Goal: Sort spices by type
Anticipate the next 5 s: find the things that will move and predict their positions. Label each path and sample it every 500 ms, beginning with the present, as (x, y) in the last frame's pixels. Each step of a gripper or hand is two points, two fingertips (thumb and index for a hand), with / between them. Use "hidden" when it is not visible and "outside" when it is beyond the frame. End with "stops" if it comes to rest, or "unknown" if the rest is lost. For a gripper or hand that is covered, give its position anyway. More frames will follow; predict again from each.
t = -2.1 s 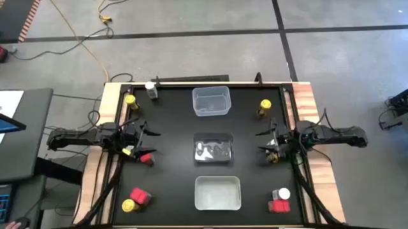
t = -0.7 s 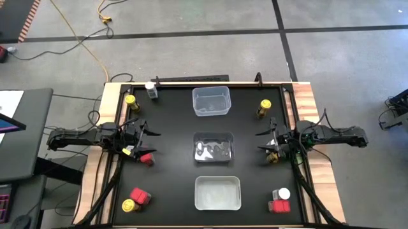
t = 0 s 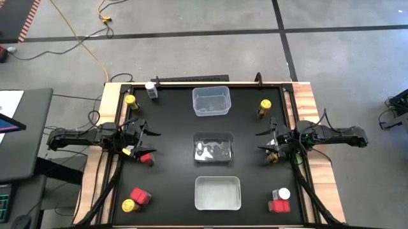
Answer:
robot's right gripper: (258, 147)/(256, 135) (258, 147)/(256, 135) (258, 147)/(256, 135) (258, 146)/(256, 134) (256, 127)/(260, 116) (270, 104)/(278, 97) (278, 87)/(289, 82) (266, 91)/(278, 92) (261, 99)/(273, 101) stops

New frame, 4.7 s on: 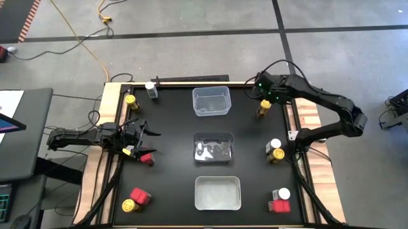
yellow-capped spice bottle: (263, 108) (263, 108) (263, 108) (263, 108) (263, 109) (257, 108) (240, 97) (223, 85) (222, 90) (219, 95) (218, 97)
hand on the right: outside outside outside outside outside outside outside outside (254, 226)/(249, 213) (247, 225)/(242, 214) (244, 223)/(239, 211)
robot's right gripper: (260, 97)/(273, 99) (260, 97)/(275, 100) (259, 103)/(273, 107) (260, 103)/(271, 107) (261, 104)/(271, 106) (254, 103)/(264, 103) (246, 82)/(254, 77) (224, 88)/(227, 78) (223, 92)/(223, 83) (221, 97)/(220, 89) (219, 98)/(217, 89)

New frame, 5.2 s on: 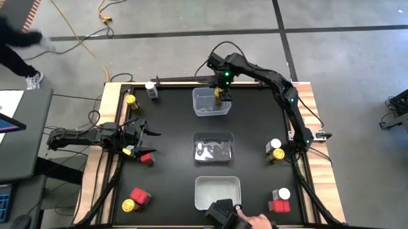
robot's right gripper: (220, 98)/(218, 90) (220, 98)/(219, 89) (217, 96)/(217, 87) (219, 96)/(219, 87) (220, 95)/(219, 87) (220, 94)/(220, 86) (220, 96)/(220, 85) (221, 85)/(226, 74) (230, 90)/(240, 82) (226, 96)/(237, 87) (221, 121)/(232, 110)

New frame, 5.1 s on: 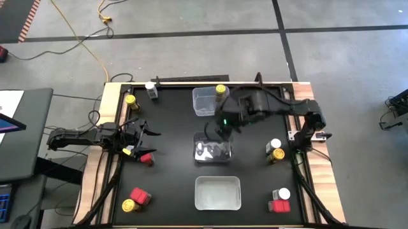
robot's left gripper: (162, 137)/(158, 151) (160, 130)/(158, 144) (162, 121)/(163, 135) (177, 123)/(180, 137) (188, 123)/(191, 135) (179, 105)/(185, 113) (164, 114)/(168, 127) (153, 135)/(158, 147) (149, 144)/(153, 158) (142, 148)/(146, 162) (142, 150)/(146, 162)
robot's right gripper: (223, 125)/(234, 114) (229, 143)/(240, 135) (235, 138)/(243, 130) (241, 134)/(247, 124) (244, 136)/(248, 125) (242, 129)/(248, 121) (242, 121)/(249, 114) (241, 121)/(249, 114) (241, 124)/(248, 116) stops

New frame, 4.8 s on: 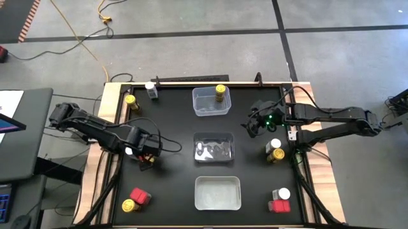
red-capped spice jar: (147, 156) (146, 156) (150, 152) (158, 145) (168, 137) (187, 132) (208, 135) (211, 145) stops
robot's left gripper: (142, 150)/(146, 163) (142, 150)/(146, 162) (143, 148)/(150, 158) (153, 142)/(162, 150) (158, 135)/(169, 138) (176, 125)/(190, 127) (205, 134)/(219, 134) (202, 139)/(216, 140) stops
robot's right gripper: (241, 125)/(248, 116) (241, 125)/(248, 116) (241, 124)/(248, 116) (246, 127)/(252, 116) (256, 130)/(259, 117) (260, 129)/(262, 116) (264, 131)/(265, 117) stops

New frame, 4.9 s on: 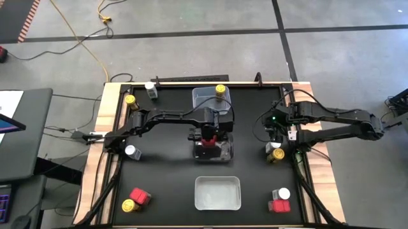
robot's left gripper: (202, 141)/(216, 141) (201, 139)/(214, 139) (201, 140)/(214, 139) (200, 141)/(216, 141) (197, 140)/(213, 141) (200, 145)/(211, 156) (202, 146)/(209, 162) (189, 139)/(192, 157) (173, 139)/(175, 154) stops
robot's right gripper: (266, 132)/(267, 118) (266, 131)/(267, 118) (266, 132)/(267, 118) (266, 131)/(266, 118) (264, 131)/(266, 118) (259, 129)/(263, 117) (258, 128)/(265, 119) (249, 125)/(258, 116) (264, 137)/(276, 131) (276, 154)/(287, 147) (277, 158)/(287, 150)

